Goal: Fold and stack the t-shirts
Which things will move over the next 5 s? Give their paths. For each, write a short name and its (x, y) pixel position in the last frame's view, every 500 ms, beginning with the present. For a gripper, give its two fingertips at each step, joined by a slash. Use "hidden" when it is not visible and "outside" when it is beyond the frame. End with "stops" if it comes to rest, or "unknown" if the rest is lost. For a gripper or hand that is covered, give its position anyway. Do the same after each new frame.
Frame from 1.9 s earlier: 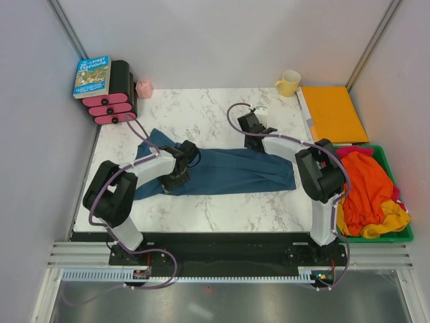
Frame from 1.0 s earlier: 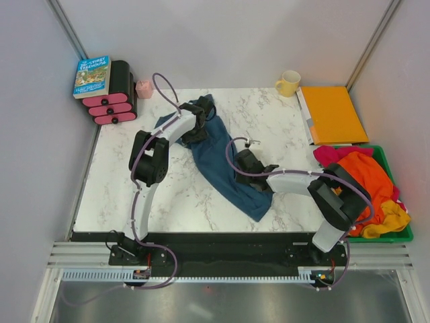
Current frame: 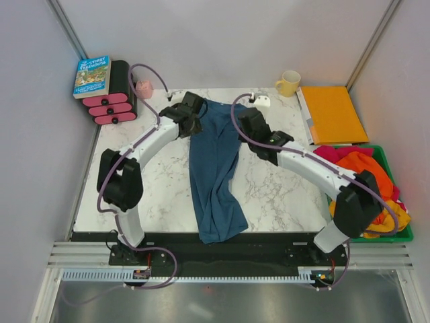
robot's left gripper: (178, 136)/(194, 131) (181, 165)/(196, 160) (182, 169)/(196, 163) stops
robot's right gripper: (241, 130)/(245, 131) (221, 117)/(229, 116) (217, 119)/(225, 117) (212, 122)/(220, 120) (230, 130)/(230, 130) (231, 138)/(239, 137) (218, 104)/(231, 103) (220, 120)/(228, 118) (220, 122)/(228, 121) (223, 127)/(224, 127) (226, 124)/(226, 124)

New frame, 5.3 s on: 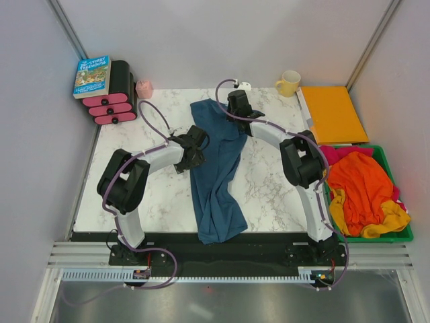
dark blue t-shirt: (219, 169) (219, 169) (219, 169) (220, 167) (219, 161) (217, 152) (218, 152) (218, 152) (218, 152) (218, 152) (223, 153)
robot's left gripper: (184, 170)/(199, 164) (184, 170)/(199, 164) (184, 169)/(200, 163) (202, 141)/(216, 137) (206, 131)/(217, 128) (201, 125)/(213, 120) (197, 138)/(213, 134) (181, 185)/(196, 181) (182, 191)/(198, 187) stops
robot's right gripper: (231, 113)/(231, 113) (241, 106)/(241, 106) (234, 106)/(242, 107) (238, 129)/(238, 129) (236, 125)/(236, 125) (235, 116)/(237, 116) (228, 128)/(243, 129) (235, 187)/(248, 185) (229, 157)/(242, 157) (229, 168)/(240, 167) (238, 171)/(248, 171)

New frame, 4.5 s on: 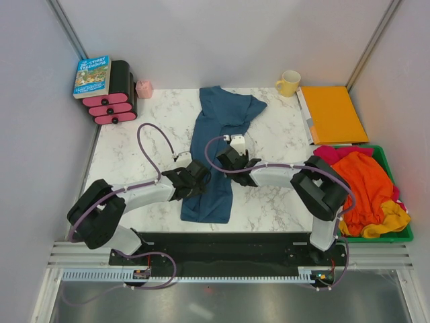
dark blue t-shirt: (218, 152) (223, 153) (229, 154) stops
robot's left gripper: (185, 192)/(200, 188) (186, 192)/(201, 188) (186, 190)/(203, 186) (186, 193)/(199, 189) (185, 197)/(189, 196) (186, 201)/(192, 199) (194, 206)/(202, 204) (197, 205)/(204, 204) (216, 203)/(223, 203) (217, 203)/(233, 206) (202, 204)/(214, 206)
robot's right gripper: (230, 170)/(241, 168) (240, 171)/(250, 171) (252, 170)/(264, 171) (229, 169)/(238, 167) (211, 194)/(219, 190) (209, 194)/(220, 189) (220, 184)/(231, 180) (222, 186)/(234, 182) (225, 185)/(237, 182) (237, 182)/(249, 180) (232, 190)/(232, 190)

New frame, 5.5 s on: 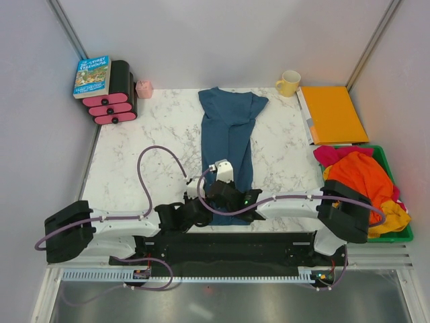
robot's left gripper: (203, 208)/(213, 209) (204, 209)/(214, 210) (206, 210)/(216, 211) (200, 215)/(211, 215) (194, 209)/(208, 210) (211, 198)/(226, 200) (213, 204)/(227, 207) (211, 206)/(224, 208) (203, 212)/(217, 213) (188, 213)/(207, 214) (189, 216)/(204, 216)
robot's right gripper: (218, 193)/(218, 193) (221, 178)/(221, 178) (223, 175)/(223, 175) (225, 171)/(225, 171) (233, 162)/(241, 162) (245, 197)/(251, 197) (250, 200)/(254, 200) (250, 207)/(253, 208) (255, 214)/(258, 215) (253, 212)/(260, 212) (244, 221)/(251, 221)

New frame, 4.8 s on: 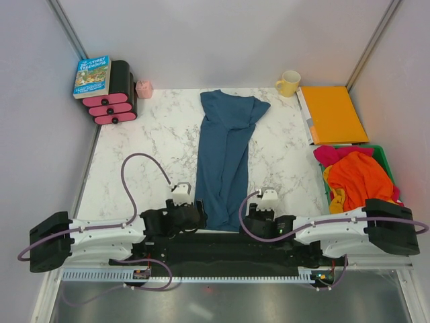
dark blue t-shirt: (226, 159) (226, 159) (226, 159) (226, 159) (227, 158) (229, 157) (230, 156) (231, 150) (232, 144) (232, 140) (232, 138)
robot's left gripper: (187, 216)/(206, 216) (189, 219)/(202, 218) (195, 221)/(195, 221) (197, 221)/(197, 221) (197, 221)/(197, 221) (194, 221)/(194, 221) (198, 210)/(198, 210) (206, 191)/(206, 191) (206, 164)/(206, 164) (210, 156)/(210, 156) (212, 145)/(212, 145)
robot's right gripper: (248, 218)/(255, 217) (243, 221)/(250, 221) (242, 222)/(249, 221) (238, 225)/(246, 224) (243, 225)/(243, 225) (246, 228)/(246, 228) (253, 215)/(253, 215) (262, 194)/(262, 194) (262, 164)/(262, 164) (256, 152)/(256, 152) (255, 144)/(255, 144)

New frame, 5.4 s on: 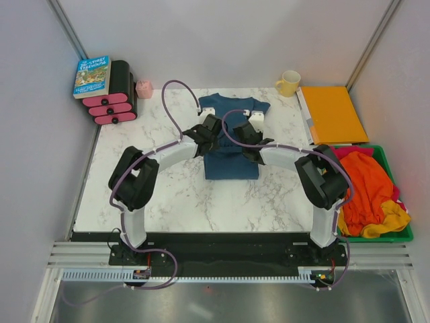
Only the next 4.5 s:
dark blue t-shirt: (232, 137) (232, 137) (232, 137) (231, 151) (229, 166) stops
robot's left gripper: (210, 145)/(210, 145) (207, 144)/(216, 143) (211, 170)/(215, 170) (211, 192)/(214, 192) (200, 198)/(213, 199) (203, 182)/(216, 182) (208, 164)/(219, 163) (200, 163)/(214, 161) (200, 208)/(213, 208) (196, 215)/(207, 213)
robot's right gripper: (253, 144)/(253, 144) (249, 142)/(249, 142) (247, 166)/(247, 166) (244, 188)/(244, 188) (240, 196)/(248, 195) (250, 178)/(256, 178) (250, 165)/(255, 165) (248, 157)/(256, 158) (249, 185)/(256, 184) (248, 186)/(255, 186)

